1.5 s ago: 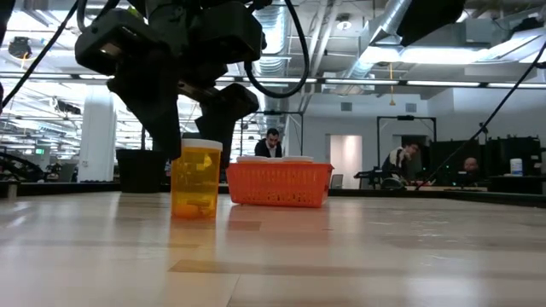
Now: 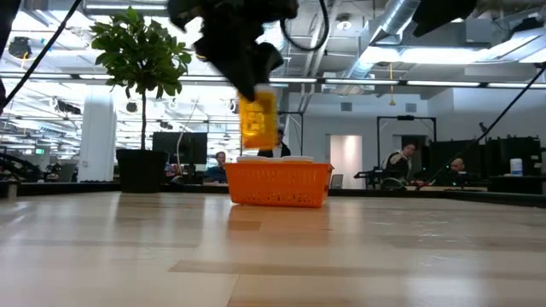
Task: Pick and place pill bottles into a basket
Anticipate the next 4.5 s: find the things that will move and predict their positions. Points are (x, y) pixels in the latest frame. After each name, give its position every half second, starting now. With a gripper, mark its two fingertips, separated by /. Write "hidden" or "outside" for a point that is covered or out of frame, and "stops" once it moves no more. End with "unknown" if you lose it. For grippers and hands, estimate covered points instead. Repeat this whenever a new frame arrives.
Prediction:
amber pill bottle with white cap: (258, 118) (280, 103) (303, 89) (309, 119) (314, 148) (317, 165) (318, 174) (318, 181) stops
robot's left gripper: (263, 114)/(248, 106) (302, 78)/(301, 71) (303, 84)/(304, 77) (314, 125)/(313, 120) (318, 153)/(315, 151) (319, 153)/(316, 150) (317, 140)/(313, 137) outside outside (215, 38)/(211, 10)
robot's right gripper: (412, 26)/(413, 39) (418, 21)/(418, 33) (412, 34)/(415, 43) (396, 48)/(402, 53) (388, 56)/(393, 61) (386, 58)/(391, 63) (386, 57)/(391, 63) (396, 4)/(402, 19) (415, 19)/(419, 36) (413, 43)/(407, 65)

